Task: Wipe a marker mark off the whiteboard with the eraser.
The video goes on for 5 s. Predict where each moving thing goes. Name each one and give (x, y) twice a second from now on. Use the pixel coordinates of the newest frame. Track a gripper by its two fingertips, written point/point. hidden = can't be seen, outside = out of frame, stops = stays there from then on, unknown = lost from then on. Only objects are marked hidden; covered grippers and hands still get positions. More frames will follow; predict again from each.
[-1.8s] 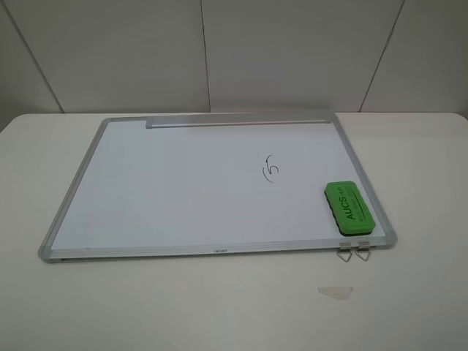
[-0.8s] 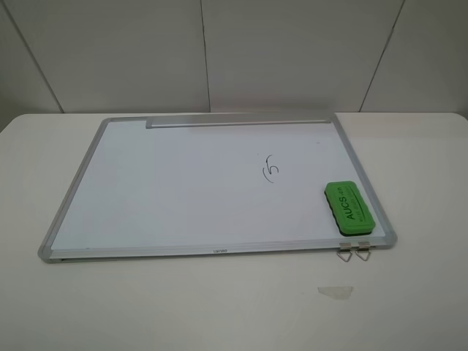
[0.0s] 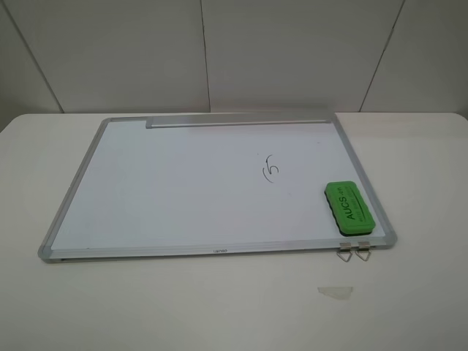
green whiteboard eraser: (350, 208) (350, 208) (350, 208) (350, 208) (350, 208) (350, 208) (350, 209) (350, 210) (340, 205) (311, 189) (283, 173)
black robot gripper: outside outside outside (329, 182)/(385, 171) (327, 192)/(378, 184) (324, 205)/(371, 198) (327, 211)/(366, 205) (331, 215)/(365, 209) (321, 211)/(354, 203) (295, 196)/(325, 187) (268, 180)/(296, 170)

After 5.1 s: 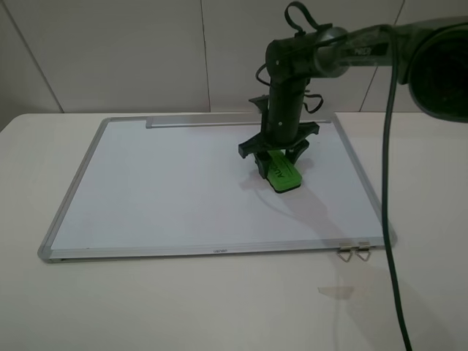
green whiteboard eraser: (279, 170) (262, 173) (252, 177) (276, 167) (285, 163) (240, 183) (275, 168) (295, 164) (320, 144) (360, 169) (361, 197)
black robot gripper: (264, 178)/(291, 167) (246, 179)/(274, 169) (238, 185)/(265, 171) (262, 174)/(288, 162) (271, 169)/(297, 159) (226, 192)/(252, 174) (260, 175)/(286, 162) (280, 171)/(307, 160) (302, 151)/(335, 142) (339, 173)/(376, 168) (341, 199)/(378, 197)

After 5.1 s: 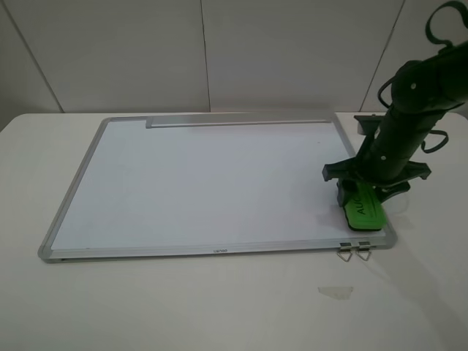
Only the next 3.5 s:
black robot gripper: (341, 205)/(378, 203) (346, 217)/(396, 213) (396, 215)/(456, 213) (441, 224)/(467, 223) outside outside outside outside

